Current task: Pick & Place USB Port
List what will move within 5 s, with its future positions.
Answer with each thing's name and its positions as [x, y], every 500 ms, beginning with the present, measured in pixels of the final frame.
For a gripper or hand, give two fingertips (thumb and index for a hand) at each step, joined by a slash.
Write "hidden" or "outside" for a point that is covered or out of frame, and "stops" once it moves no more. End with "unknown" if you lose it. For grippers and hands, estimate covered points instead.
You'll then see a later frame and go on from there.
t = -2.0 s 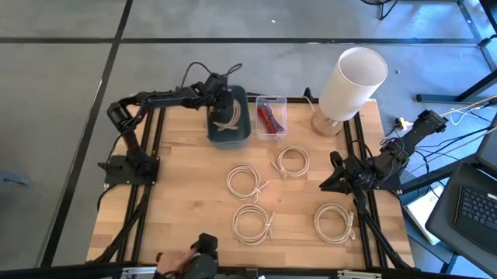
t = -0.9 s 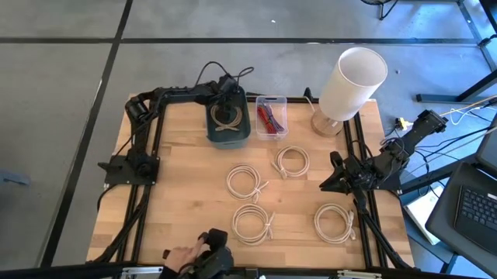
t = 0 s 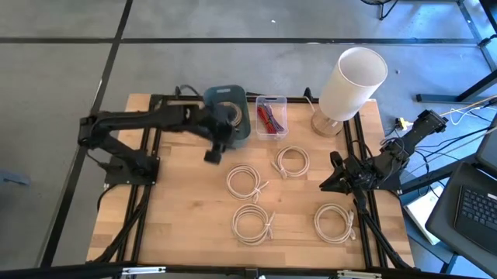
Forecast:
coiled white cable: [245, 183] [245, 183] [245, 183] [245, 183] [243, 182] [248, 179] [243, 145] [234, 106] [230, 103] [226, 111] [226, 115]
robot's left gripper: [239, 140]/[236, 148] [238, 163]/[236, 170] [246, 168]/[243, 174] [248, 166]/[246, 173] [248, 168]/[246, 174] [253, 168]/[253, 169] [253, 130]/[252, 131] [233, 86]/[233, 87] [229, 89]/[229, 90] [225, 98]/[225, 99] [225, 106]/[225, 107]

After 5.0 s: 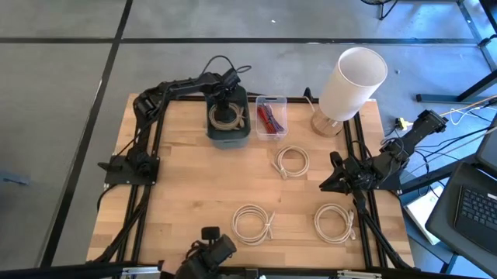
coiled white cable: [252, 225] [252, 225] [252, 225] [252, 225] [252, 225] [252, 225] [252, 225] [252, 225] [251, 226] [248, 198] [238, 127]
robot's left gripper: [225, 106]/[225, 107] [223, 95]/[223, 103] [246, 112]/[245, 120] [257, 167]/[252, 174] [271, 160]/[267, 166] [268, 158]/[264, 164] [255, 192]/[252, 199] [251, 203]/[250, 209] [247, 210]/[246, 216] [249, 190]/[249, 191] [232, 107]/[232, 108]

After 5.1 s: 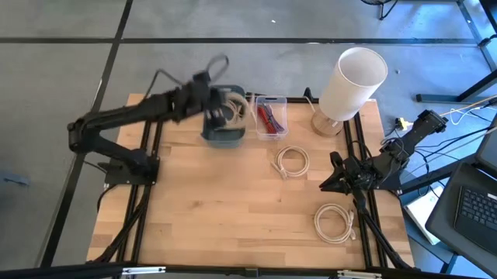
coiled white cable: [235, 111] [225, 105] [224, 115] stops
operator's hand: outside [177, 271]/[172, 260] [189, 265]/[185, 255] [193, 263]/[189, 253] [190, 262]/[186, 249] outside outside outside outside outside outside
robot's left gripper: [227, 95]/[228, 95] [218, 88]/[218, 88] [222, 102]/[222, 102] [226, 105]/[226, 105] [224, 91]/[225, 97] [237, 93]/[238, 99] [228, 138]/[223, 146] [226, 172]/[222, 180] [227, 170]/[226, 179] [218, 148]/[220, 156] [217, 140]/[219, 148]
robot's right gripper: [321, 190]/[319, 187] [321, 190]/[319, 187] [321, 190]/[319, 187] [321, 190]/[319, 187] [321, 190]/[319, 187] [321, 190]/[319, 187] [321, 190]/[319, 187] [319, 175]/[318, 171] [308, 153]/[309, 150] [307, 152]/[308, 150] [305, 156]/[307, 154]

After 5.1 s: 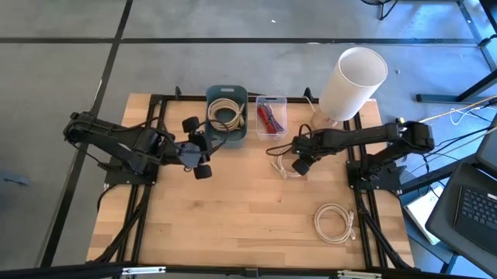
coiled white cable: [292, 162] [292, 162] [293, 163] [298, 170] [303, 174] [294, 177] [285, 171] [277, 162] [273, 160] [269, 157] [265, 150]
robot's left gripper: [216, 140]/[218, 147] [216, 139]/[218, 147] [216, 139]/[218, 147] [215, 139]/[216, 147] [206, 139]/[208, 146] [225, 134]/[227, 141] [249, 160]/[245, 168] [267, 163]/[259, 176] [270, 163]/[262, 176] [268, 171]/[267, 173] [266, 169]/[264, 171]
robot's right gripper: [304, 158]/[307, 155] [302, 159]/[309, 153] [301, 161]/[308, 157] [305, 160]/[306, 159] [316, 161]/[317, 160] [299, 155]/[300, 153] [288, 147]/[289, 144] [277, 138]/[277, 136] [271, 138]/[271, 135] [269, 136]/[270, 134] [275, 136]/[282, 118]

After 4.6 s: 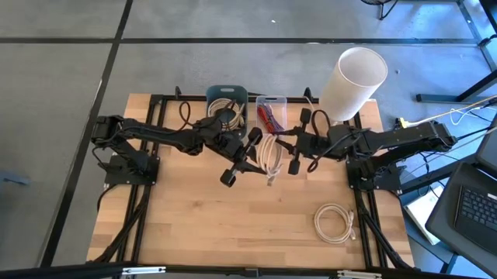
coiled white cable: [269, 157] [264, 148] [237, 109] [229, 111] [223, 113] [222, 115] [223, 114] [224, 112] stops
robot's left gripper: [268, 172]/[267, 173] [263, 166]/[262, 167] [247, 124]/[247, 126] [227, 113]/[227, 114] [230, 120]/[230, 121] [229, 121]/[229, 122] [231, 119]/[231, 124] [228, 110]/[229, 119] [240, 120]/[239, 129] [226, 163]/[220, 172] [223, 173]/[215, 183]
robot's right gripper: [269, 136]/[270, 132] [281, 133]/[291, 116] [301, 143]/[311, 128] [302, 143]/[311, 129] [301, 147]/[310, 133] [300, 150]/[309, 136] [300, 151]/[308, 137] [300, 151]/[308, 137] [305, 170]/[311, 156] [326, 208]/[331, 197] [340, 215]/[344, 204]

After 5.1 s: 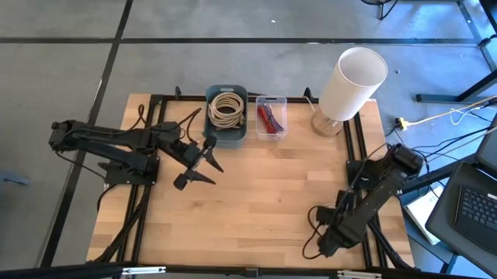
coiled white cable: [334, 224] [334, 224] [334, 224] [334, 222] [333, 220] [329, 215] [309, 201] [289, 187] [267, 168] [248, 148] [239, 139]
robot's left gripper: [223, 172]/[216, 183] [224, 172]/[216, 183] [224, 172]/[216, 183] [224, 172]/[216, 183] [224, 172]/[216, 183] [224, 173]/[216, 183] [223, 173]/[216, 184] [223, 174]/[216, 184] [223, 173]/[216, 183] [231, 145]/[229, 157] [237, 147]/[232, 160]
robot's right gripper: [340, 219]/[343, 208] [331, 220]/[333, 212] [328, 211]/[328, 210] [330, 213]/[333, 205] [331, 218]/[335, 207] [333, 207]/[337, 197] [333, 198]/[334, 197] [300, 196]/[301, 195] [274, 137]/[275, 137] [247, 128]/[248, 127] [235, 115]/[235, 114]

